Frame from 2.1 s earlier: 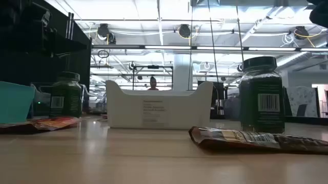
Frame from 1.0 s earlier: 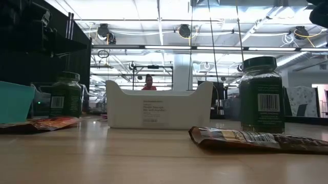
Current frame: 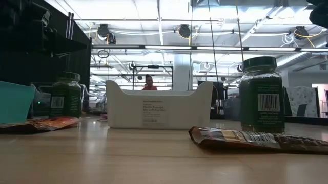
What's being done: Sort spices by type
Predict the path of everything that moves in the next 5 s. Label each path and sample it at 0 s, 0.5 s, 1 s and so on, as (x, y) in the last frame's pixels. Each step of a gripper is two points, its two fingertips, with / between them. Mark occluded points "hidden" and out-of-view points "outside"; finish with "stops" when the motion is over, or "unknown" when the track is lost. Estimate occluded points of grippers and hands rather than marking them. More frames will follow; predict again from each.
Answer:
robot's left gripper: (88, 52)/(88, 52) (88, 52)/(88, 52) (88, 52)/(88, 52) (88, 52)/(88, 52) (88, 52)/(88, 52) (88, 52)/(88, 52) (88, 52)/(88, 52) (88, 52)/(88, 52) (88, 48)/(88, 48) (84, 24)/(84, 23) (83, 22)/(83, 21)

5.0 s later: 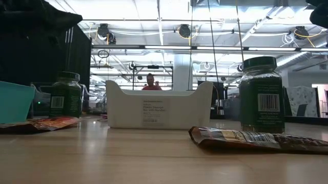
robot's left gripper: (83, 22)/(83, 21) (83, 22)/(83, 21) (84, 22)/(83, 21) (84, 22)/(83, 22) (83, 22)/(83, 21) (84, 23)/(84, 23) (84, 23)/(84, 23) (82, 17)/(82, 16) (86, 22)/(86, 22) (97, 27)/(97, 27) (114, 22)/(114, 21)
robot's right gripper: outside outside outside outside (260, 11)/(259, 12) (240, 10)/(240, 11) (222, 12)/(222, 13) (201, 22)/(201, 22) (212, 45)/(212, 46) (210, 44)/(210, 44) (208, 41)/(208, 41)

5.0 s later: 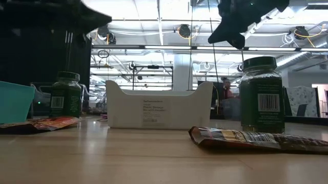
robot's left gripper: (114, 22)/(114, 21) (121, 1)/(121, 1) (123, 11)/(123, 10) (120, 21)/(120, 21) (119, 24)/(119, 24) (119, 24)/(119, 24) (119, 21)/(119, 21) (119, 15)/(119, 15) (119, 19)/(119, 19) stops
robot's right gripper: (208, 41)/(208, 41) (203, 45)/(203, 46) (201, 60)/(201, 60) (202, 72)/(202, 72) (199, 82)/(199, 80) (202, 84)/(201, 83) (199, 83)/(200, 82) stops

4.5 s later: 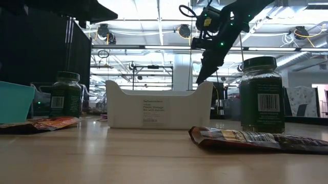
small dark spice container: hidden hidden hidden hidden hidden (203, 92) (219, 77) hidden hidden hidden hidden
robot's right gripper: (196, 83)/(198, 82) (198, 84)/(198, 82) (197, 87)/(197, 86) (198, 104)/(198, 100) (200, 103)/(200, 102) (205, 85)/(206, 85) (227, 71)/(231, 70) (247, 84)/(251, 84) (237, 96)/(242, 96) (234, 97)/(242, 97) (232, 93)/(239, 93)

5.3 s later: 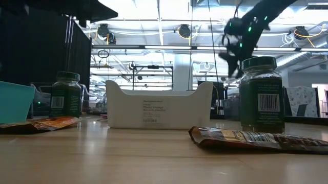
robot's left gripper: (119, 17)/(119, 17) outside outside (181, 7)/(181, 6) (188, 48)/(188, 48) (187, 61)/(187, 61) (188, 69)/(193, 68) (188, 78)/(197, 76) (193, 84)/(201, 85) (190, 88)/(199, 89) (191, 92)/(199, 92)
robot's right gripper: (227, 76)/(233, 77) (217, 33)/(218, 39) (230, 21)/(228, 28) (235, 22)/(234, 27) (234, 22)/(233, 27) (233, 25)/(234, 29) (233, 25)/(233, 29) (233, 26)/(234, 29) stops

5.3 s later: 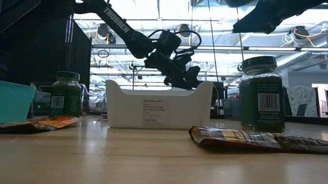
robot's left gripper: (190, 92)/(199, 92) (190, 93)/(199, 93) (190, 94)/(199, 93) (190, 94)/(199, 93) (190, 94)/(198, 94) (191, 95)/(196, 95) (193, 93)/(197, 92) (190, 88)/(194, 88) (187, 87)/(194, 88) (187, 83)/(194, 85) (188, 88)/(195, 89)

